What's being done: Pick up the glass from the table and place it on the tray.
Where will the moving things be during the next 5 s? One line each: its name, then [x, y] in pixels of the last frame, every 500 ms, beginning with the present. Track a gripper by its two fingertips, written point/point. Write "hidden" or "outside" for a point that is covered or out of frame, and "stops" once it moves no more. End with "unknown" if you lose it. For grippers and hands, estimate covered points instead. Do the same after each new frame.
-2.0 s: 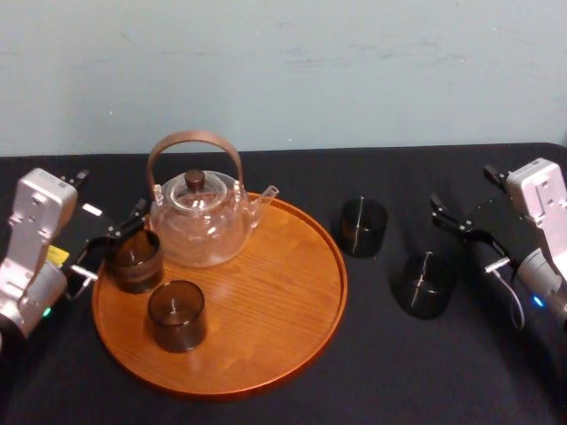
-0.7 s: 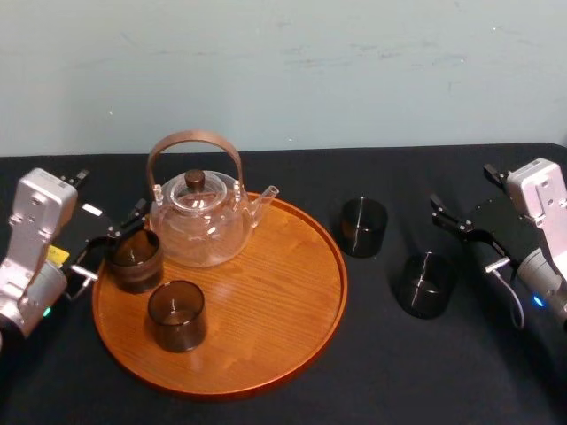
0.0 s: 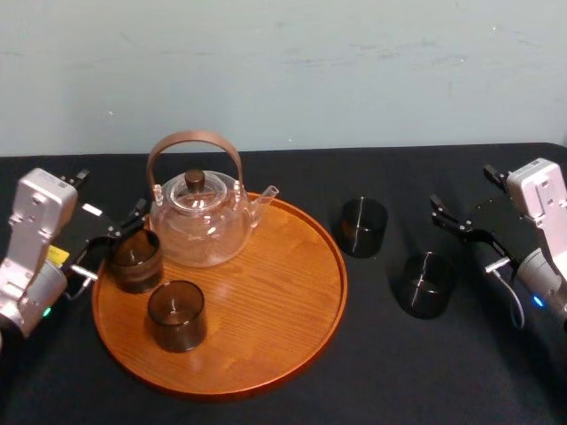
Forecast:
robot's right gripper: [436, 195]/[486, 169] [441, 201]/[491, 175] [457, 228]/[506, 201] [461, 273]/[505, 239] [453, 299]/[493, 263] [441, 305]/[479, 271] [433, 306]/[470, 274] [420, 302]/[457, 270] [408, 291]/[444, 261] [401, 291]/[436, 260] [403, 288]/[435, 260]

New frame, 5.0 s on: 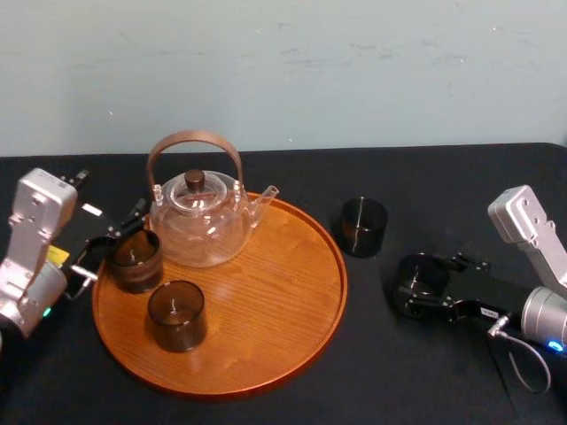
smoky glass cup: [421, 286] [422, 285] [415, 257] [369, 245] [340, 261] [311, 277] [282, 293] [283, 295] [284, 298] stops
robot's right gripper: [403, 288]/[435, 260] [403, 287]/[435, 259] [396, 261]/[426, 230] [349, 250]/[377, 215] [295, 258]/[321, 219] [269, 282]/[292, 242] [266, 301]/[288, 263] [268, 307]/[290, 270] [268, 308]/[291, 272] stops

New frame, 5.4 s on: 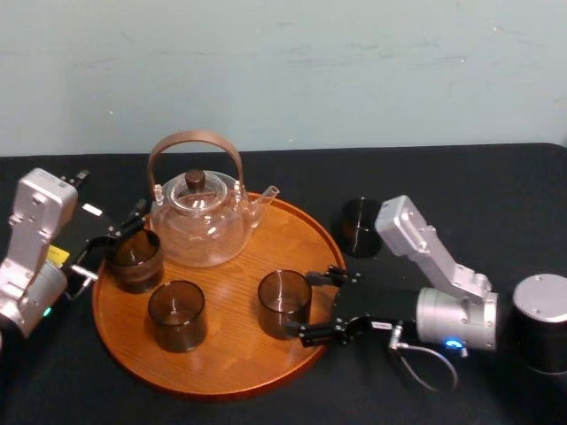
robot's right gripper: [285, 321]/[307, 278] [326, 316]/[349, 272] [367, 270]/[396, 232] [401, 242]/[439, 215] [398, 244]/[436, 220] [377, 244]/[414, 219] [357, 240]/[393, 216] [352, 232]/[388, 210] [345, 228]/[381, 206] stops

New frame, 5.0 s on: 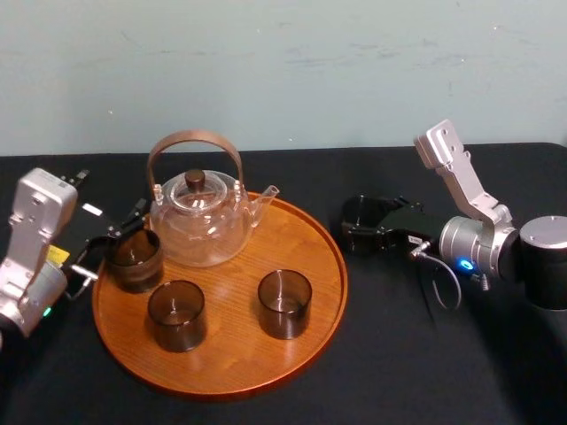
smoky glass cup: [364, 225] [364, 225] [366, 225] [367, 202] [351, 187] [327, 197] [302, 215] [288, 227] [292, 230] [296, 232] [298, 234]
robot's right gripper: [345, 224]/[380, 202] [346, 223]/[378, 203] [346, 223]/[378, 203] [352, 198]/[385, 178] [339, 182]/[371, 158] [297, 194]/[326, 167] [274, 221]/[300, 191] [270, 231]/[295, 201] [274, 228]/[300, 200] [280, 233]/[306, 206] [282, 237]/[308, 211]

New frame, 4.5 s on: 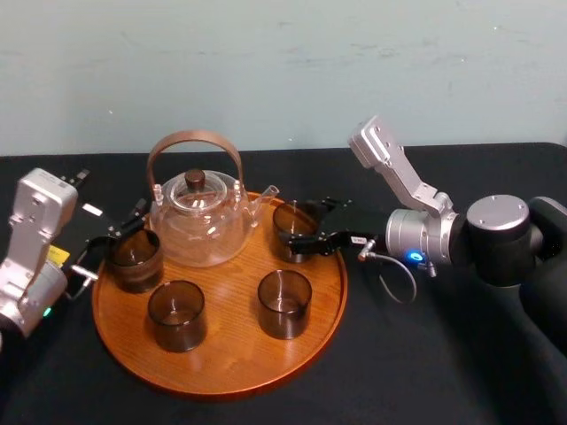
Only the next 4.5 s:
robot's right gripper: [280, 233]/[306, 206] [282, 237]/[308, 211] [282, 240]/[310, 210] [281, 240]/[310, 210] [298, 239]/[326, 209] [331, 236]/[360, 203] [374, 198]/[411, 171] [411, 191]/[454, 170] [416, 198]/[460, 178] [416, 198]/[460, 178]

